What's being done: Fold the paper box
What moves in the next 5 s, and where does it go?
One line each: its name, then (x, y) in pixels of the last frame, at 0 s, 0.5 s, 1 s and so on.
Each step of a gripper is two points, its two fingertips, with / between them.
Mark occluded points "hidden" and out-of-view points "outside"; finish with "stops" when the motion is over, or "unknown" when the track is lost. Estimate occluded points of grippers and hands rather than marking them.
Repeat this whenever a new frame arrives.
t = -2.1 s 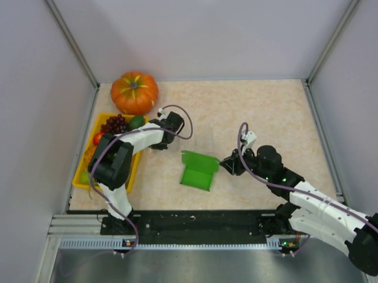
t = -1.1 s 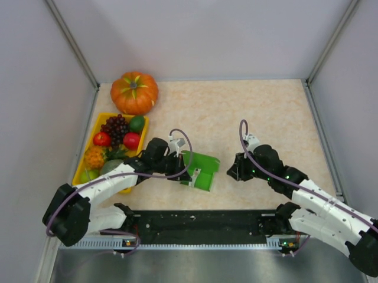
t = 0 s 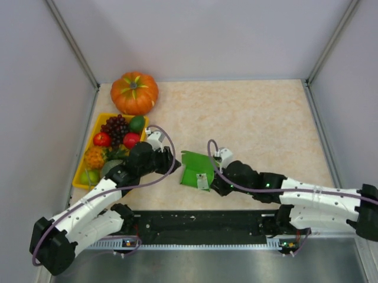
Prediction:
green paper box: (198, 170) (198, 170) (198, 169) (197, 166) (197, 166) (197, 166) (199, 166) (199, 162) (198, 157) (197, 156) (197, 160)
small clear plastic packet: (202, 181) hidden hidden hidden (200, 174) (200, 174) (202, 175) (201, 172) (200, 166) (201, 166) (198, 169)
robot's left gripper: (174, 163)/(180, 163) (166, 163)/(173, 164) (159, 166)/(169, 166) (160, 168)/(171, 167) (168, 156)/(181, 159) (176, 149)/(183, 151) (181, 151)/(184, 152) (180, 155)/(180, 155) (181, 145)/(181, 145) (183, 147)/(183, 147) (183, 150)/(183, 150)
robot's right gripper: (210, 184)/(211, 184) (203, 182)/(204, 182) (197, 179)/(197, 179) (202, 172)/(204, 170) (217, 165)/(227, 159) (216, 162)/(221, 158) (213, 159)/(216, 156) (213, 158)/(213, 158) (215, 147)/(215, 146) (213, 146)/(213, 146) (212, 154)/(212, 154)

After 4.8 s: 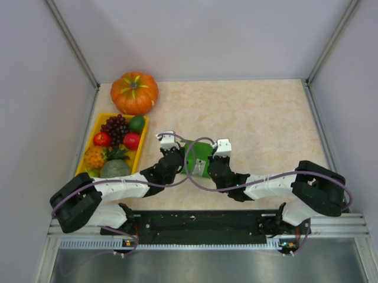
green paper box: (197, 159) (196, 163) (195, 164) (195, 167) (195, 169) (195, 170) (196, 170) (197, 170) (197, 168) stops
robot's left gripper: (184, 147)/(184, 147) (181, 152)/(181, 152) (183, 157)/(183, 157) (181, 161)/(181, 161) (182, 163)/(182, 163) (182, 165)/(182, 165) (182, 166)/(182, 166) (182, 176)/(182, 176) (179, 176)/(183, 176) (166, 162)/(179, 163) (176, 158)/(185, 160)
robot's right gripper: (214, 151)/(214, 151) (210, 156)/(210, 156) (208, 159)/(209, 159) (207, 163)/(207, 163) (208, 164)/(208, 164) (208, 164)/(209, 164) (208, 166)/(209, 166) (207, 176)/(208, 176) (214, 185)/(227, 181) (215, 165)/(224, 161) (211, 162)/(216, 158)

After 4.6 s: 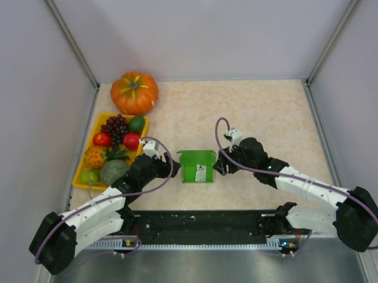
green paper box: (197, 166) (199, 166) (200, 166) (201, 165) (203, 164) (204, 168) (203, 170) stops
robot's left gripper: (167, 163)/(180, 164) (177, 158)/(185, 160) (184, 157)/(184, 157) (187, 156)/(187, 156) (187, 154)/(187, 154) (189, 159)/(189, 159) (190, 162)/(190, 162) (190, 164)/(190, 164) stops
robot's right gripper: (213, 166)/(222, 161) (211, 162)/(216, 158) (213, 157)/(213, 156) (215, 153)/(215, 153) (215, 153)/(215, 153) (218, 160)/(218, 161) (218, 166)/(218, 166) (217, 170)/(219, 170) (212, 179)/(229, 177) (231, 161)/(245, 162) (196, 148)/(202, 151)

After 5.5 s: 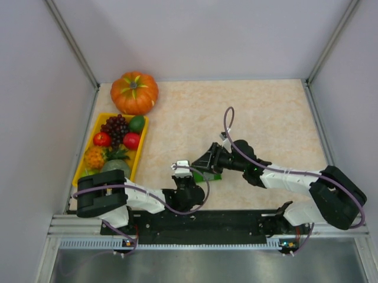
green paper box: (206, 172) (200, 169) (199, 170) (199, 170) (199, 169) (200, 168) (201, 164) (203, 156) (204, 162) (203, 165) (203, 168)
small clear plastic packet: (209, 174) (206, 175) (205, 174) (205, 174) (205, 174) (206, 174) (206, 171) (207, 162) (207, 167) (206, 168) (207, 170)
robot's left gripper: (190, 169)/(190, 169) (183, 179)/(192, 180) (174, 171)/(180, 171) (178, 172)/(183, 172) (180, 168)/(184, 169) (183, 166)/(183, 166) (183, 161)/(183, 161) (189, 149)/(189, 149) (188, 155)/(188, 155) (189, 157)/(189, 157) (189, 162)/(189, 162)
robot's right gripper: (192, 164)/(196, 168) (198, 171)/(204, 175) (211, 152)/(219, 148) (213, 158)/(217, 155) (210, 155)/(214, 151) (210, 153)/(212, 151) (213, 153)/(213, 153) (218, 148)/(219, 148) (217, 155)/(217, 155) (217, 159)/(217, 159) (216, 164)/(217, 164)

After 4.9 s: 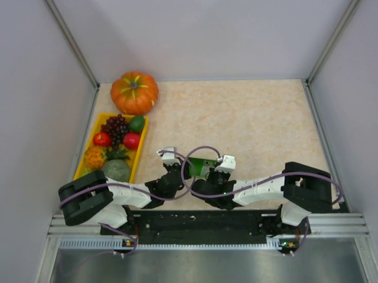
green paper box: (203, 167) (203, 168) (204, 168) (204, 168) (204, 169) (205, 171) (206, 173) (207, 175) stops
robot's left gripper: (189, 161)/(189, 161) (190, 171)/(190, 171) (188, 177)/(190, 177) (172, 167)/(180, 166) (203, 152)/(204, 152) (208, 167)/(209, 168) (210, 169)/(210, 169) (209, 171)/(210, 171) (203, 169)/(204, 169) (202, 180)/(202, 180) (199, 173)/(203, 174)
robot's right gripper: (216, 163)/(217, 163) (216, 169)/(216, 169) (219, 172)/(219, 172) (220, 171)/(220, 171) (220, 171)/(221, 171) (220, 173)/(221, 173) (215, 178)/(232, 175) (216, 166)/(224, 165) (206, 175)/(208, 175) (205, 178)/(207, 178) (207, 176)/(209, 176)

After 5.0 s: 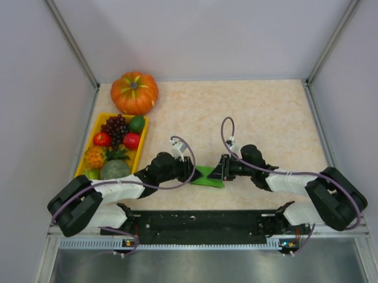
robot's left gripper: (199, 173)/(203, 174) (202, 177)/(202, 177) (200, 177)/(201, 177) (200, 177)/(202, 177) (204, 176)/(208, 177) (179, 171)/(190, 171) (191, 174)/(194, 174) (194, 173)/(194, 173) (194, 174)/(194, 174) (192, 176)/(192, 176) (186, 178)/(192, 178)
robot's right gripper: (207, 176)/(209, 176) (209, 182)/(211, 181) (215, 177)/(223, 176) (216, 179)/(222, 180) (218, 176)/(219, 176) (219, 175)/(219, 175) (218, 174)/(219, 174) (213, 180)/(224, 175) (205, 197)/(211, 184) (222, 174)/(233, 172) (216, 185)/(222, 184)

